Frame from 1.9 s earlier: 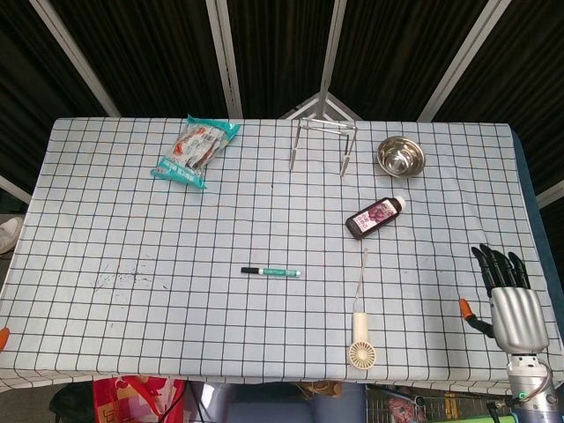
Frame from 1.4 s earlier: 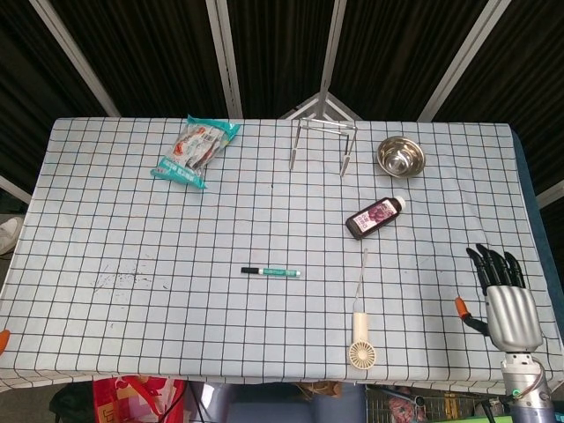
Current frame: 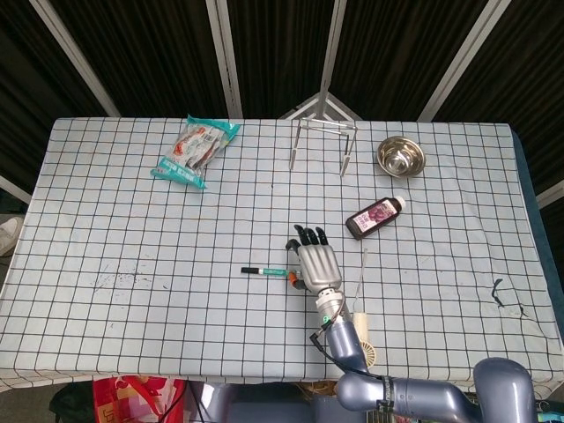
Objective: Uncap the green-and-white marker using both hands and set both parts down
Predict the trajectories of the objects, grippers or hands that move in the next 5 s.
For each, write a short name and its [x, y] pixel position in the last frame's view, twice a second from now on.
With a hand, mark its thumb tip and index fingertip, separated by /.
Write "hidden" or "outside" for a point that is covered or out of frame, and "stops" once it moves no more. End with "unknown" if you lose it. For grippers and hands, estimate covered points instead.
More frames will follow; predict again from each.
green-and-white marker: [276, 272] [276, 272] [276, 273] [276, 274] [276, 274] [276, 272] [265, 277] [239, 279] [210, 277] stops
black marker cap: [250, 271] [250, 271] [250, 271] [250, 272] [249, 271] [247, 266] [232, 274] [205, 279] [175, 278] stops
left robot hand: outside outside outside outside outside [17, 316]/[0, 269] [47, 308]/[38, 263] [88, 300]/[86, 260] [121, 293]/[123, 263] [137, 286]/[140, 263] [158, 283]/[160, 262]
right robot hand: [291, 274]/[287, 248] [289, 278]/[287, 257] [287, 282]/[286, 267] [285, 280]/[284, 269] [283, 281]/[284, 270] [283, 279]/[284, 268] [274, 283]/[274, 271] [250, 285]/[250, 273] [221, 282]/[221, 271] stops

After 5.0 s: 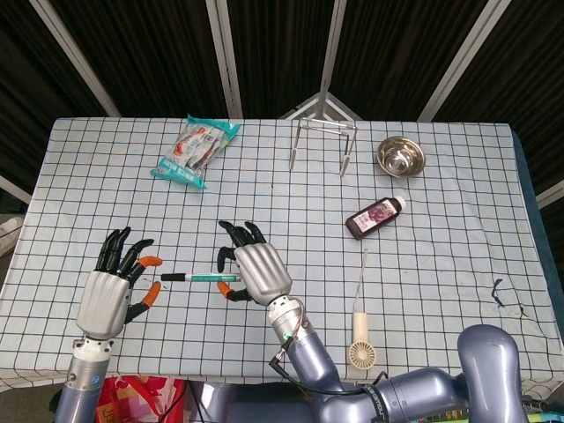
green-and-white marker: [209, 278] [210, 278] [214, 278] [217, 277] [231, 276] [261, 275] [279, 275] [289, 272] [309, 265] [322, 260] [323, 259]
black marker cap: [174, 277] [174, 276] [178, 277] [174, 277] [158, 276] [135, 280] [166, 267] [183, 254] stops
left robot hand: [158, 283]/[160, 262] [173, 283]/[175, 268] [179, 282]/[180, 271] [175, 282]/[175, 272] [159, 282]/[158, 272] [136, 286]/[134, 276] [165, 275]/[164, 257] [167, 272]/[164, 236] [101, 284]/[88, 238] [51, 301]/[29, 253] [19, 309]/[4, 262]
right robot hand: [220, 283]/[220, 271] [220, 284]/[221, 271] [225, 284]/[225, 272] [228, 283]/[228, 271] [243, 282]/[244, 270] [271, 282]/[271, 271] [290, 282]/[291, 271] [299, 279]/[301, 269] [320, 273]/[321, 262] [339, 275]/[343, 240] [412, 264]/[424, 221]

